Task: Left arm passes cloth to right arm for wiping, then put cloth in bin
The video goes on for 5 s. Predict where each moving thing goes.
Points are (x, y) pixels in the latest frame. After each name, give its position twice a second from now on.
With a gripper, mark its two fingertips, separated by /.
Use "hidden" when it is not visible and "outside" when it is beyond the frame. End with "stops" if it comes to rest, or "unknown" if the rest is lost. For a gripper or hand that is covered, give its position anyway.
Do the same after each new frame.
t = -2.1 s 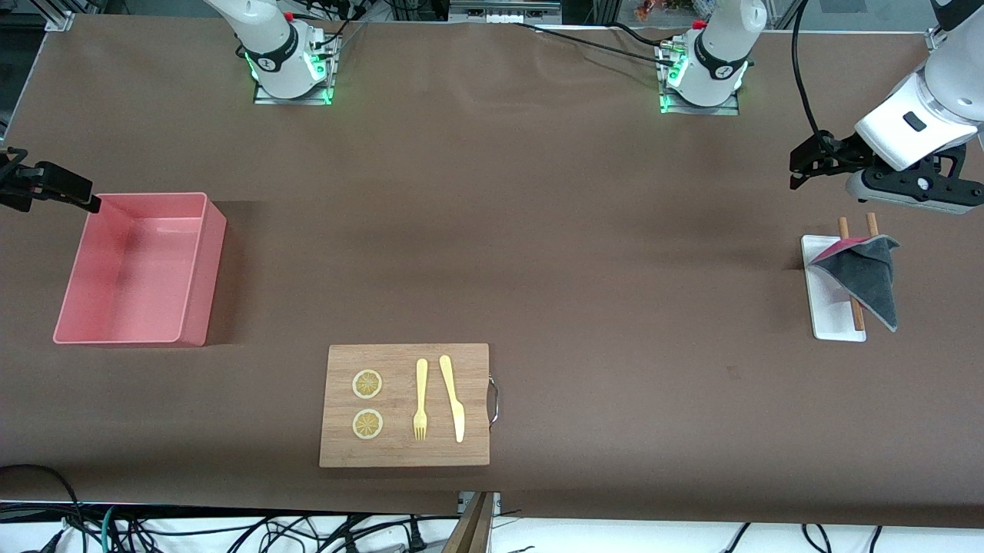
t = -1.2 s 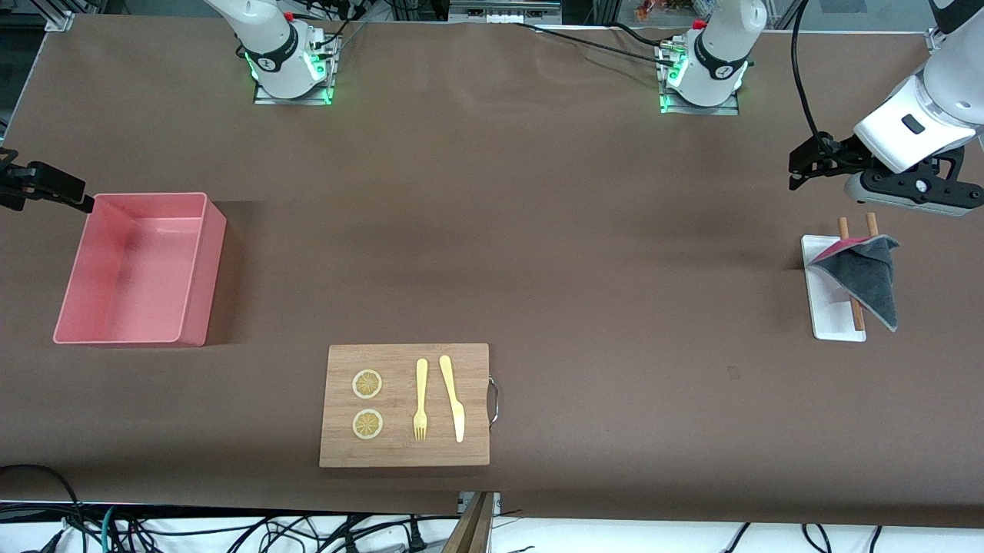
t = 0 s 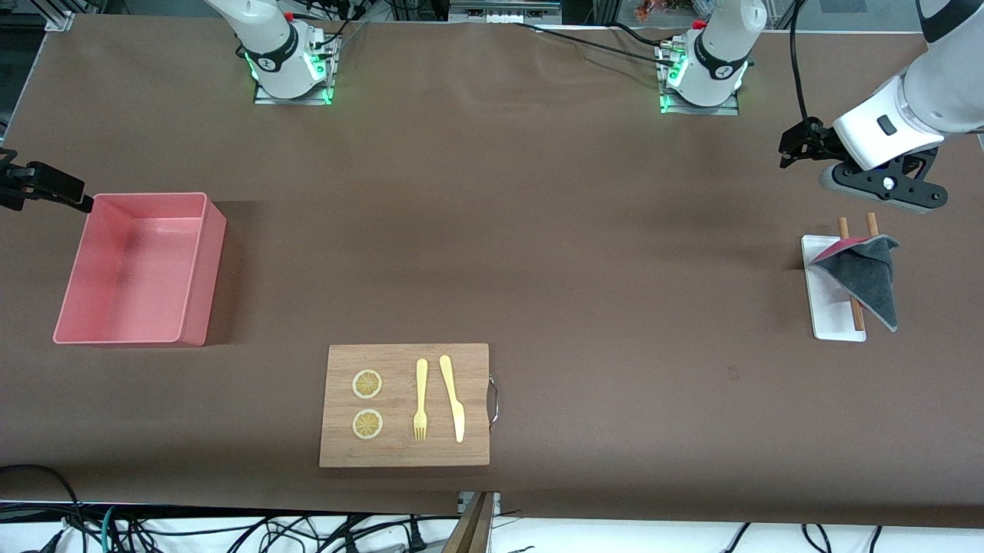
robot's left gripper: (786, 162)/(845, 178) (871, 160)/(925, 192) (946, 174)/outside (925, 193)/(950, 233) (899, 210)/(918, 248) (893, 216)/(907, 255) (885, 229)/(891, 249) (901, 244)/(901, 245) (922, 240)/(922, 241) (928, 237)/(928, 238) (916, 218)/(917, 219)

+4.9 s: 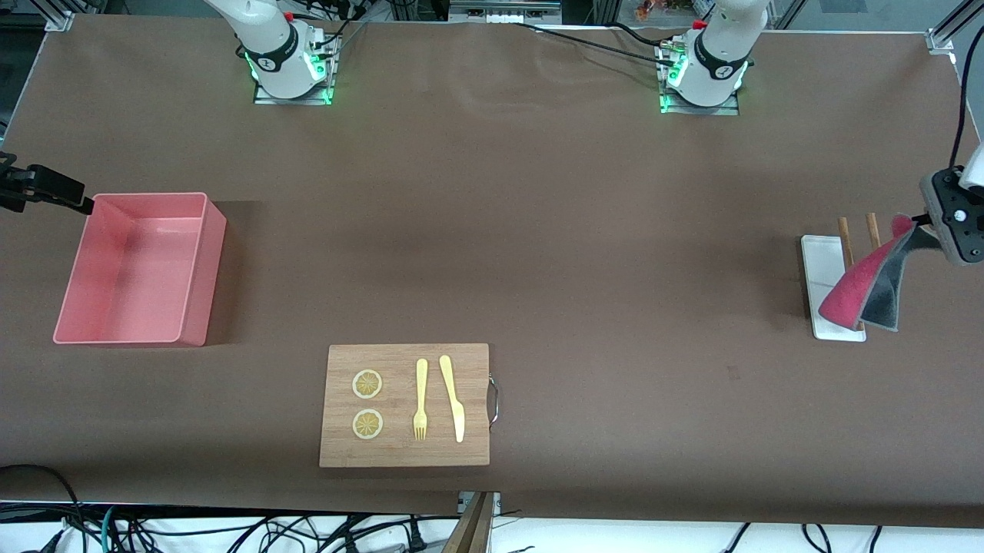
pink and grey cloth: (872, 283) (799, 243) (720, 237) (637, 253) (599, 293) (580, 276) (555, 259) (518, 230) (534, 243) (536, 252) (524, 251)
robot's left gripper: (921, 220)/(922, 221) (863, 203)/(864, 204) (784, 195)/(785, 196) (672, 211)/(673, 212) (614, 241)/(614, 242) (575, 220)/(576, 221) (553, 205)/(554, 206) (542, 199)/(543, 200) (544, 200)/(544, 201) (544, 200)/(544, 201) (518, 199)/(518, 200)
robot's right gripper: (25, 206)/(89, 209) (46, 218)/(106, 221) (117, 232)/(175, 238) (249, 262)/(299, 278) (357, 280)/(396, 306) (429, 291)/(462, 318) (462, 274)/(499, 296) (483, 263)/(520, 285) (494, 251)/(531, 271) stops

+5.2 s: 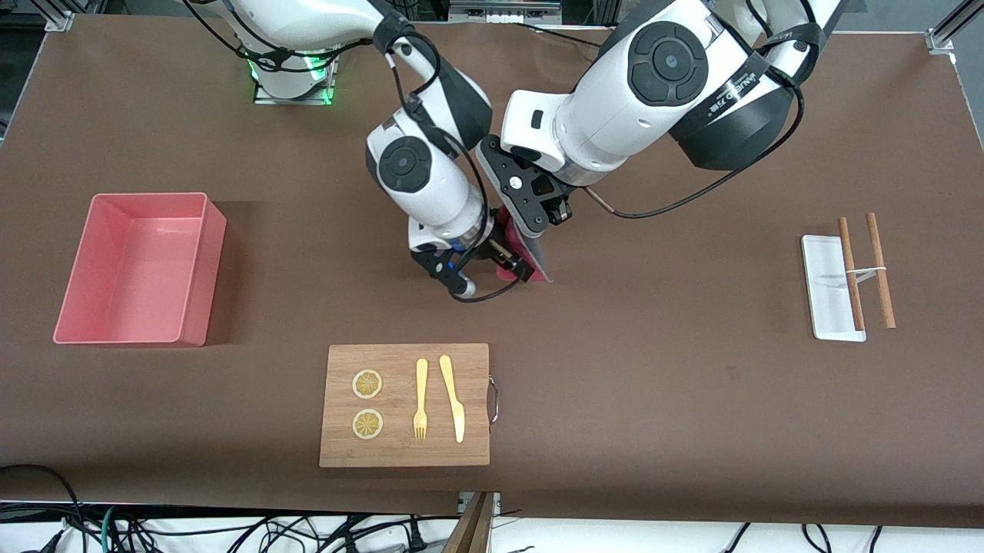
pink and grey cloth: (520, 249) (507, 253) stops
robot's right gripper: (493, 253)/(525, 277) (451, 272)/(488, 293) (454, 272)/(494, 292) (474, 262)/(519, 275) (482, 263)/(526, 271) (493, 275)/(503, 276) (496, 276)/(500, 276) (475, 282)/(512, 282) (478, 279)/(525, 272) (485, 276)/(530, 267) (501, 277)/(517, 272)

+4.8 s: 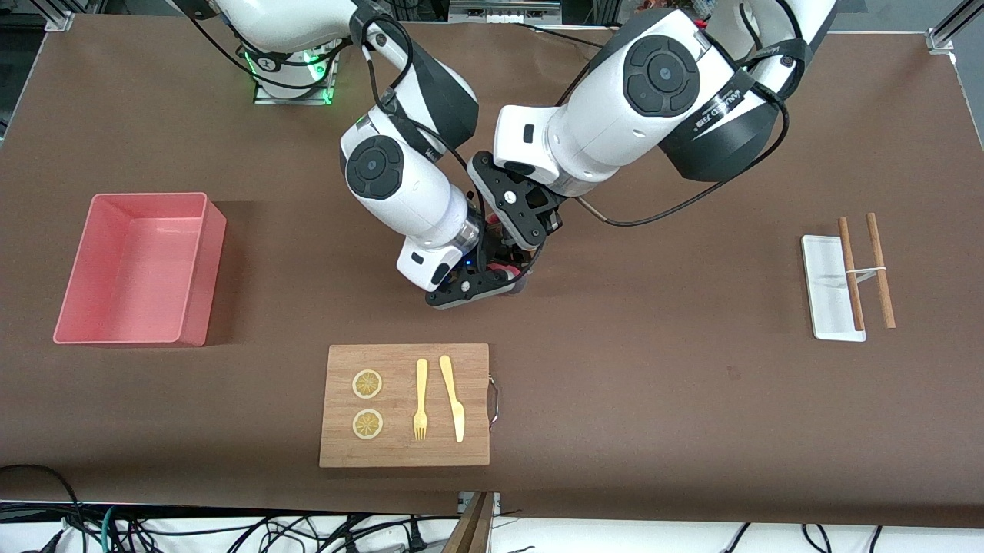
robot's right gripper: (493, 278)/(524, 269) (504, 278)/(505, 278) (446, 312)/(461, 312) (414, 300)/(449, 321) (443, 267)/(461, 308) (448, 239)/(463, 280) (459, 215)/(472, 257) (473, 215)/(479, 258) (485, 225)/(487, 261) (490, 241)/(490, 244) (489, 247)/(489, 248)

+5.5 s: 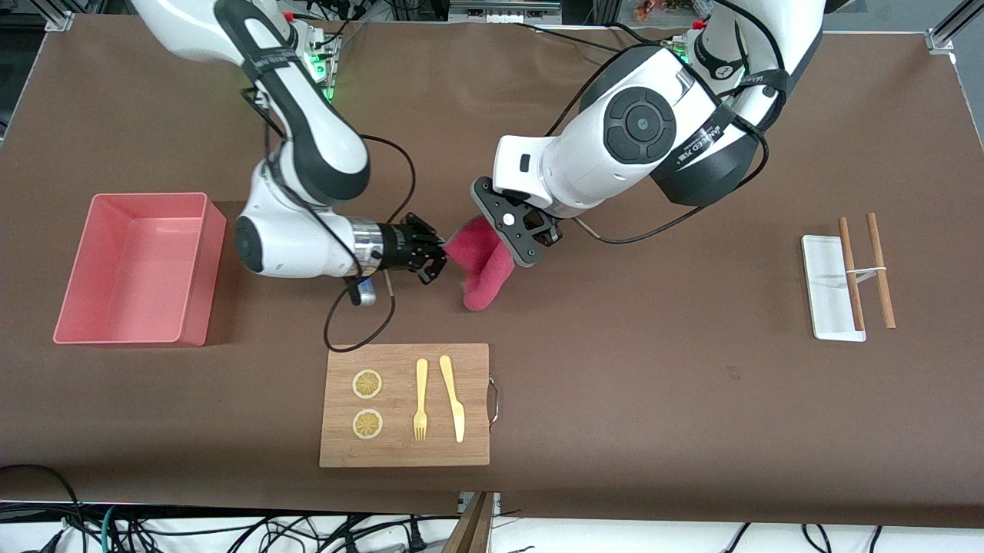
pink and grey cloth: (481, 258) (379, 256) (320, 243) (276, 269) (297, 274) (360, 264) (423, 263) (423, 269) (369, 274) (295, 265) (216, 248)
robot's left gripper: (509, 217)/(511, 220) (507, 196)/(531, 230) (572, 199)/(613, 237) (635, 208)/(685, 237) (674, 233)/(720, 265) (779, 242)/(837, 260) (786, 196)/(850, 203) stops
robot's right gripper: (452, 249)/(453, 250) (376, 239)/(377, 240) (289, 234)/(289, 235) (224, 244)/(225, 244) (283, 260)/(284, 260) (367, 256)/(368, 257) (432, 247)/(433, 248) (394, 255)/(395, 256) (315, 264)/(316, 264) (230, 254)/(231, 254) (164, 224)/(165, 224)

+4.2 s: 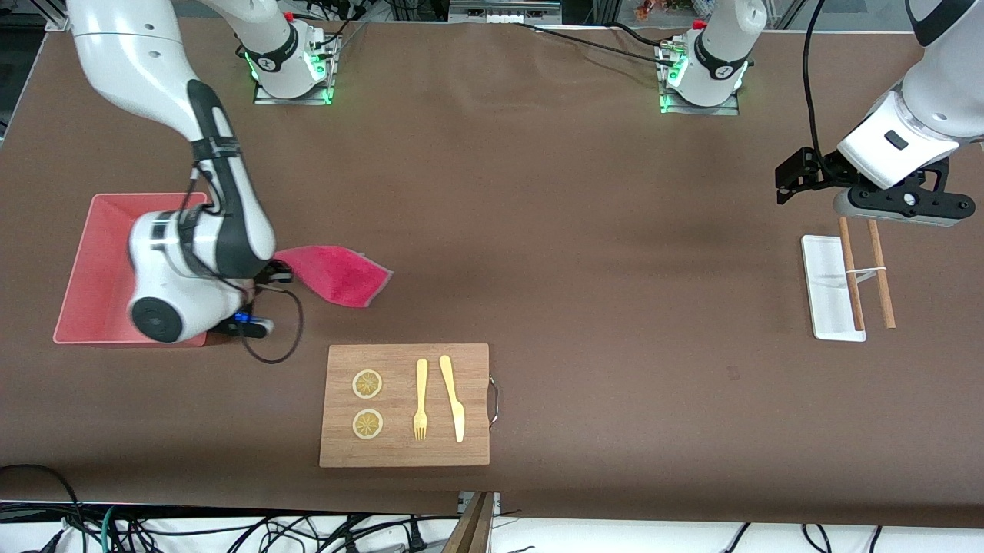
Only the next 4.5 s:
pink and grey cloth: (337, 273) (257, 257) (176, 239) (134, 232) (132, 239) (146, 248) (157, 253) (165, 252) stops
robot's left gripper: (781, 198)/(844, 205) (781, 197)/(844, 204) (781, 197)/(844, 204) (780, 197)/(843, 203) (779, 196)/(842, 203) (778, 196)/(841, 203) (778, 196)/(841, 203) (778, 196)/(841, 203) (758, 189)/(821, 199) (741, 186)/(803, 198)
robot's right gripper: (272, 260)/(273, 261) (209, 244)/(210, 244) (113, 210)/(114, 210) (61, 202)/(62, 202) (78, 216)/(79, 216) (109, 221)/(110, 221) (118, 228)/(133, 230) (90, 241)/(135, 244) (100, 256)/(150, 253) (66, 217)/(128, 204)

